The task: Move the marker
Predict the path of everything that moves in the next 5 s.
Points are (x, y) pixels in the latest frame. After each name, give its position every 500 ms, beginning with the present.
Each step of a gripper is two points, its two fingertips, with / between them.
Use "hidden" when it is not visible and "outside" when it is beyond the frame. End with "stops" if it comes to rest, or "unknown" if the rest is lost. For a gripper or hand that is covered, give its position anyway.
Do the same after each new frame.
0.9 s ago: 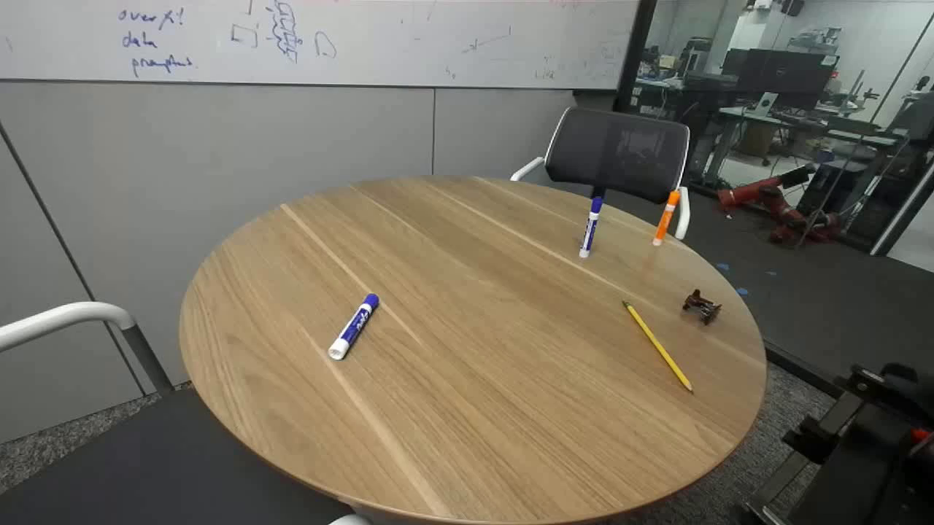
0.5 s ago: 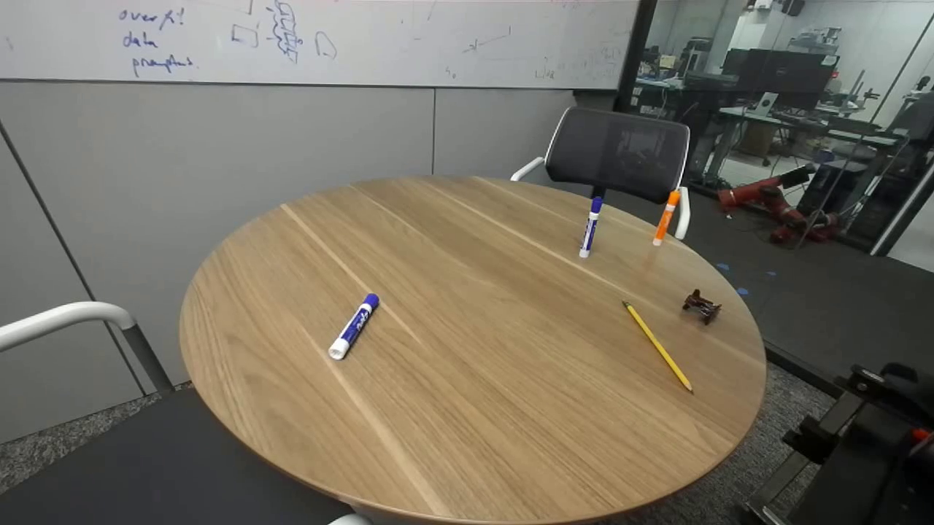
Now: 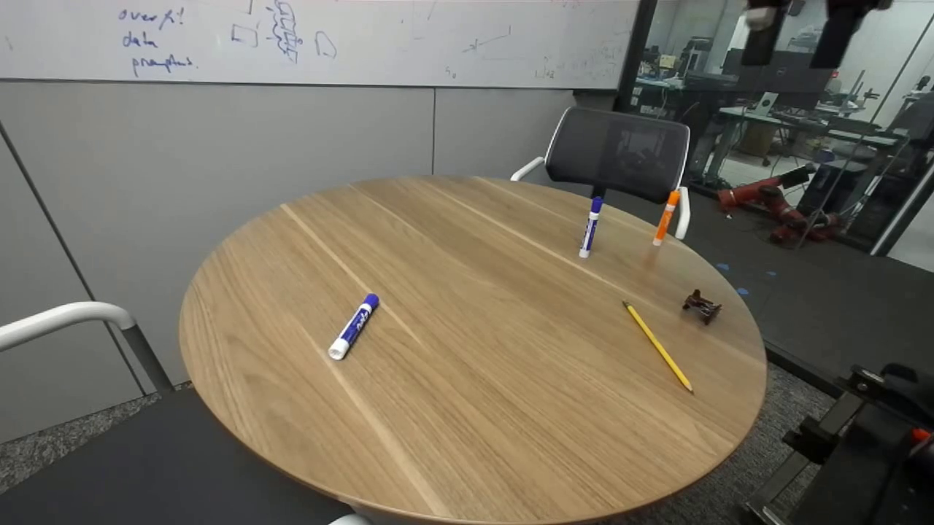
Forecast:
blue and white marker: (591, 227) (591, 227) (591, 227) (591, 227) (591, 227) (586, 219) (582, 210) (574, 208) (555, 237) (536, 266) (534, 296)
gripper: (822, 67)/(758, 66) (689, 129)/(636, 126) (646, 178)/(601, 176) (634, 194)/(590, 194) (621, 206)/(578, 207) (601, 222)/(572, 222) (595, 216)/(586, 216) (574, 192)/(564, 192) (520, 236)/(510, 237) (510, 255)/(501, 257) (539, 285)/(529, 288)

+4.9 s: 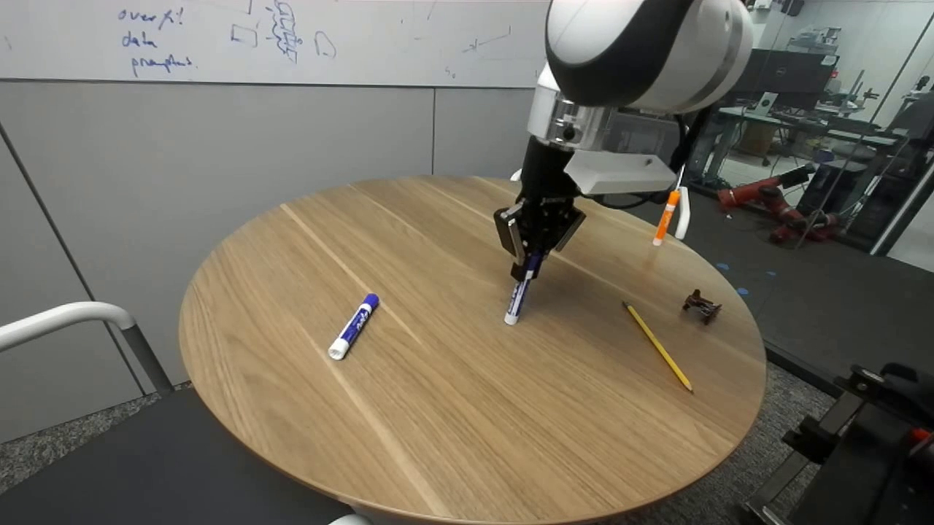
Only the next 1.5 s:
blue and white marker: (522, 287) (565, 318) (595, 341) (594, 341)
gripper: (529, 275)/(519, 278) (578, 317)/(568, 321) (608, 328)/(592, 336) (649, 327)/(609, 351)

